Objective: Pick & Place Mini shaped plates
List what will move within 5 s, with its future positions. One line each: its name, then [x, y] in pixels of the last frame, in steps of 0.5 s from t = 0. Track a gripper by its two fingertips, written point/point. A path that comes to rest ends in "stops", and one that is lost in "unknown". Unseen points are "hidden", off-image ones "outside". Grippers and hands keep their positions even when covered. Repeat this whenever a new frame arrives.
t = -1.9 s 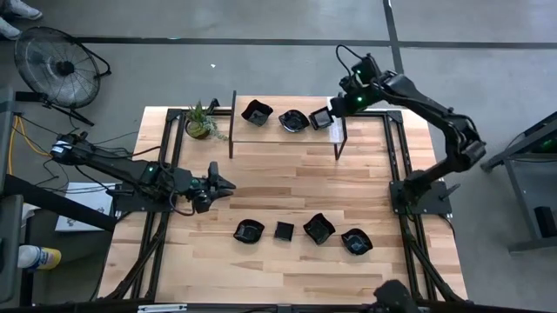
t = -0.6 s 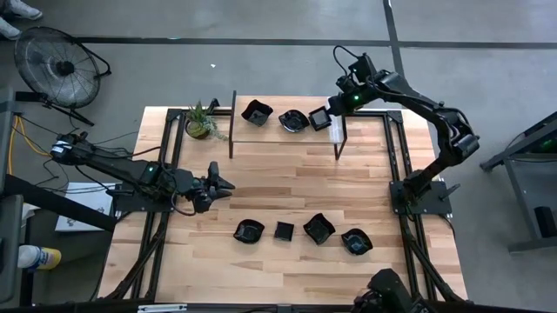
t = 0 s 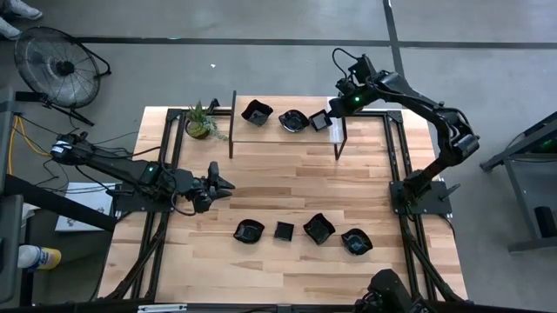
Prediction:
robot's right gripper: [326, 116]/[326, 116] [326, 116]/[326, 116] [325, 115]/[328, 114] [337, 110]/[340, 108] [343, 153]/[344, 148] [331, 194]/[331, 187] [322, 225]/[320, 218] [322, 241]/[319, 234] [324, 245]/[321, 238] stops

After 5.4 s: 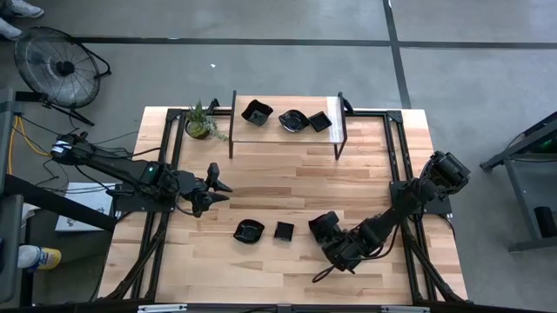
black flared dish: [323, 229] [314, 218] [299, 198] [284, 174] [274, 137] [257, 110] [252, 98] [258, 123] [264, 147] [267, 154] [267, 156]
robot's left gripper: [232, 191]/[229, 197] [232, 191]/[229, 197] [231, 191]/[228, 197] [231, 191]/[228, 197] [231, 191]/[228, 197] [231, 191]/[228, 197] [231, 191]/[228, 197] [234, 182]/[232, 187] [242, 166]/[240, 168] [256, 168]/[251, 169] [256, 169]/[253, 170]
robot's right gripper: [326, 241]/[326, 240] [318, 231]/[318, 231] [304, 214]/[304, 214] [283, 192]/[283, 192] [270, 150]/[270, 150] [256, 121]/[256, 121] [246, 105]/[246, 105] [265, 133]/[265, 133] [266, 172]/[266, 172] [269, 178]/[269, 178] [269, 181]/[269, 181]

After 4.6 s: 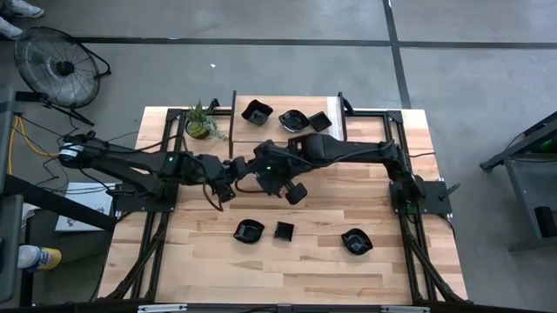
black flared dish: [267, 154] [267, 157] [265, 157] [263, 151] [257, 139] [258, 127] [259, 116] [259, 108] [259, 111] stops
robot's left gripper: [257, 168]/[252, 169] [255, 170]/[253, 170] [254, 172]/[254, 172] [252, 167]/[252, 167] [246, 137]/[246, 137] [242, 117]/[242, 117] [250, 115]/[250, 115] [246, 114]/[246, 114] [247, 118]/[247, 118] stops
robot's right gripper: [269, 180]/[269, 180] [269, 180]/[269, 180] [268, 182]/[268, 182] [266, 173]/[262, 165] [286, 153]/[286, 140] [302, 164]/[303, 153] [301, 177]/[303, 166] [304, 185]/[307, 174] [304, 192]/[307, 182] stops

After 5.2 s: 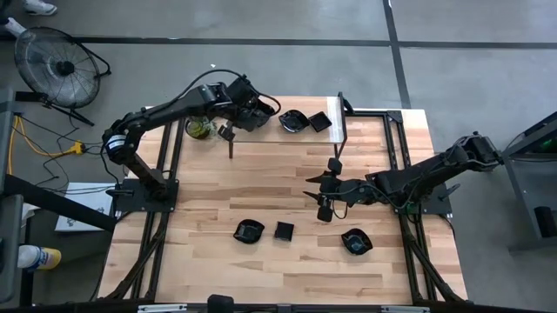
small black square plate: [284, 231] [284, 231] [284, 231] [284, 231] [284, 231] [284, 231] [284, 231] [284, 231] [284, 231] [287, 214] [291, 192]
robot's left gripper: [249, 117]/[247, 119] [244, 113]/[242, 116] [238, 130]/[236, 133] [230, 159]/[228, 162] [223, 175]/[222, 179] [219, 185]/[217, 188] stops
robot's right gripper: [303, 192]/[305, 182] [303, 192]/[305, 182] [305, 211]/[303, 200] [308, 229]/[303, 220] [300, 231]/[294, 224] [294, 234]/[288, 229] [296, 233]/[289, 229] [294, 231]/[290, 228] [292, 230]/[292, 230] [291, 227]/[291, 227] [292, 210]/[292, 209]

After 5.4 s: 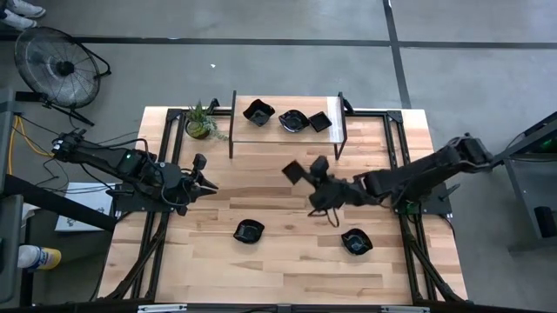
small black square plate: [294, 172] [302, 148] [310, 128] [314, 124] [318, 121] stops
robot's left gripper: [218, 188]/[217, 191] [218, 188]/[216, 191] [217, 188]/[216, 191] [218, 189]/[216, 192] [220, 192]/[218, 195] [220, 192]/[218, 195] [220, 192]/[218, 195] [220, 192]/[218, 195] [220, 192]/[218, 195] [225, 195]/[223, 198] [228, 205]/[226, 208]
robot's right gripper: [302, 177]/[302, 177] [310, 147]/[310, 147] [317, 131]/[317, 131] [321, 124]/[321, 124] [323, 125]/[323, 125] [327, 123]/[327, 123] [327, 124]/[326, 122] [328, 125]/[326, 120] [329, 131]/[329, 124] [329, 150]/[330, 142] [317, 185]/[316, 176]

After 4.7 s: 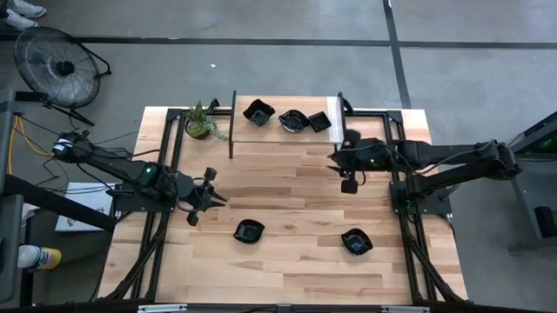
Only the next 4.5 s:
black leaf-shaped dish: [357, 242] [357, 242] [357, 242] [357, 242] [357, 242] [357, 242] [357, 242] [353, 243] [340, 237] [321, 191]
robot's right gripper: [326, 166]/[326, 158] [313, 197]/[312, 189] [316, 203]/[316, 196] [358, 226]/[360, 220] [355, 232]/[355, 225] [354, 233]/[354, 227] [354, 233]/[354, 228] [354, 233]/[354, 233] [340, 225]/[340, 225] [321, 180]/[321, 180]

